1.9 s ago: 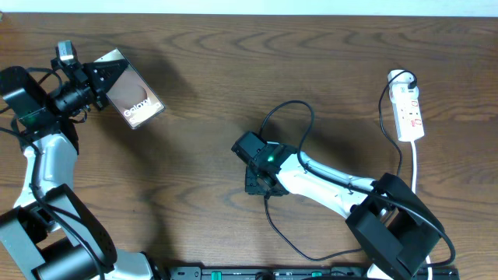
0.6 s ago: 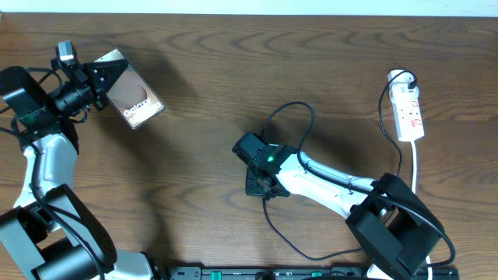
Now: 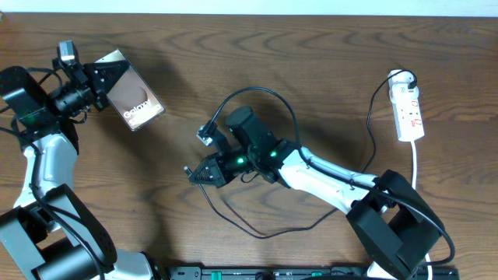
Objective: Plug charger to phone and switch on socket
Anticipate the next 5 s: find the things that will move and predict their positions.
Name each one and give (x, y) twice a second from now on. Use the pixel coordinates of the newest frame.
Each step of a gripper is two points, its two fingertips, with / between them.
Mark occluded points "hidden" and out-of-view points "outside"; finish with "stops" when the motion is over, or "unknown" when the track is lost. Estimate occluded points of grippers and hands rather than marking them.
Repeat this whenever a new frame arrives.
Galaxy phone: (130, 89) (130, 92) (141, 92) (147, 86) (149, 80) (156, 77) (161, 77) (162, 77) (162, 77) (162, 79) (166, 79)
black charger cable: (327, 215) (340, 207) (335, 207) (329, 198) (323, 191) (321, 188) stops
robot's left gripper: (128, 66)/(128, 65) (130, 68)/(129, 67) (144, 68)/(144, 67) (149, 61)/(149, 60) (150, 52)/(150, 51) (156, 52)/(156, 52) (165, 52)/(165, 51) (165, 52)/(165, 51) (165, 52)/(165, 51) (166, 53)/(166, 53) (172, 54)/(172, 53)
robot's right gripper: (192, 179)/(192, 179) (209, 143)/(209, 143) (199, 152)/(199, 152) (191, 147)/(191, 147) (190, 133)/(190, 133) stops

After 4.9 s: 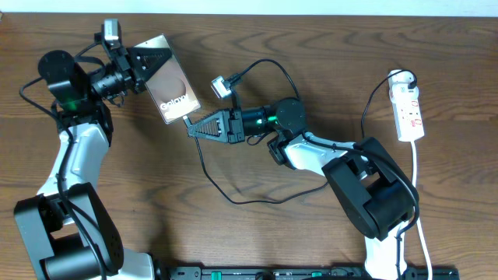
Galaxy phone: (167, 79) (166, 78) (166, 78) (158, 78) (136, 81) (127, 82) stops
black charger cable: (321, 188) (319, 188) (318, 187) (314, 185) (302, 179) (295, 177) stops
robot's left gripper: (171, 54)/(171, 53) (172, 53)/(171, 53) (169, 51)/(168, 51) (169, 55)/(169, 54) (130, 55)/(130, 54) stops
robot's right gripper: (190, 132)/(190, 132) (190, 129)/(190, 129) (187, 123)/(187, 123) (189, 107)/(187, 114) (196, 107)/(203, 120) (237, 106)/(253, 122) (341, 77)/(361, 95) (408, 97)/(432, 121) (413, 90)/(440, 110) (404, 94)/(430, 108) (387, 88)/(414, 99)

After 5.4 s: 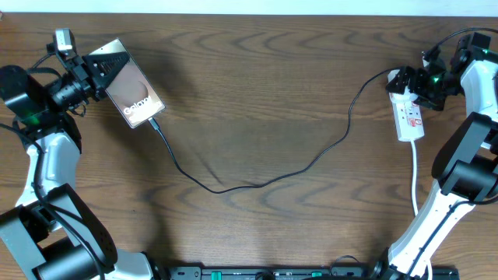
Galaxy phone: (127, 82) (127, 82) (127, 82) (127, 82) (127, 82) (135, 84) (143, 85) (158, 92) (184, 109) (193, 124) (198, 138)
black charger cable: (293, 174) (293, 173) (293, 173) (293, 173) (293, 173) (296, 172) (300, 172) (305, 180) (313, 199) (316, 212) (317, 223)
robot's left gripper: (128, 58)/(128, 57) (128, 58)/(128, 57) (128, 58)/(128, 57) (128, 58)/(128, 57) (128, 58)/(128, 57) (129, 59)/(129, 58) (130, 59)/(130, 59) (172, 66)/(172, 66) (193, 90)/(193, 89) (185, 109)/(186, 108) (198, 121)/(198, 120)
robot's right gripper: (387, 88)/(413, 101) (388, 88)/(413, 101) (387, 91)/(413, 105) (395, 111)/(423, 127) (402, 112)/(432, 128) (428, 89)/(465, 109) (422, 68)/(464, 85) (421, 68)/(464, 85) (420, 71)/(462, 89) stops

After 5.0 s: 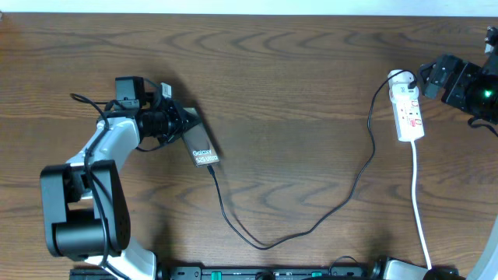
Galaxy phone: (198, 138) (199, 144) (199, 144) (199, 144) (199, 145) (200, 147) stops
black charger cable: (317, 223) (319, 226) (320, 227) (321, 228) (321, 229) (324, 231) stops
robot's left gripper: (198, 121)/(198, 120) (198, 129)/(199, 128) (197, 132)/(198, 131) (195, 131)/(197, 129) (193, 132)/(199, 127) (189, 141)/(197, 133) (185, 145)/(195, 136) (184, 148)/(195, 137) (175, 153)/(197, 134) (140, 128)/(178, 121) (118, 119)/(161, 113)
robot's right gripper: (420, 72)/(462, 90) (420, 72)/(462, 90) (419, 72)/(461, 90) (419, 72)/(461, 90) (419, 72)/(461, 90) (419, 72)/(461, 90) (419, 72)/(461, 90) (419, 72)/(461, 90) (419, 71)/(461, 89) (417, 72)/(458, 90) (397, 76)/(436, 92)

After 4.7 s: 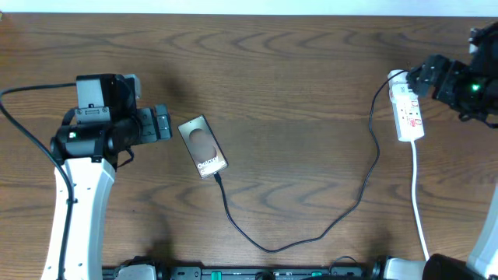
robot's left gripper: (127, 123)/(168, 117) (117, 119)/(160, 113) (117, 119)/(160, 113) (115, 121)/(159, 115) (106, 122)/(156, 124) (113, 150)/(160, 151) (114, 164)/(154, 156) stops
robot's right gripper: (407, 76)/(447, 93) (397, 76)/(436, 92) (397, 76)/(436, 92) (397, 76)/(436, 92) (397, 77)/(436, 93) (397, 77)/(436, 93) (397, 77)/(436, 93) (397, 77)/(436, 93) (397, 77)/(436, 93) (396, 60)/(436, 73) (356, 97)/(395, 96)

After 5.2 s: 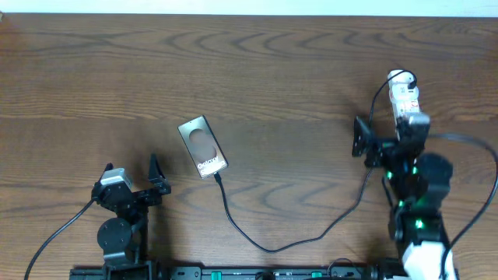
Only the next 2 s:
robot's right gripper: (357, 121)/(396, 120) (360, 156)/(399, 157) (368, 157)/(410, 160) stops

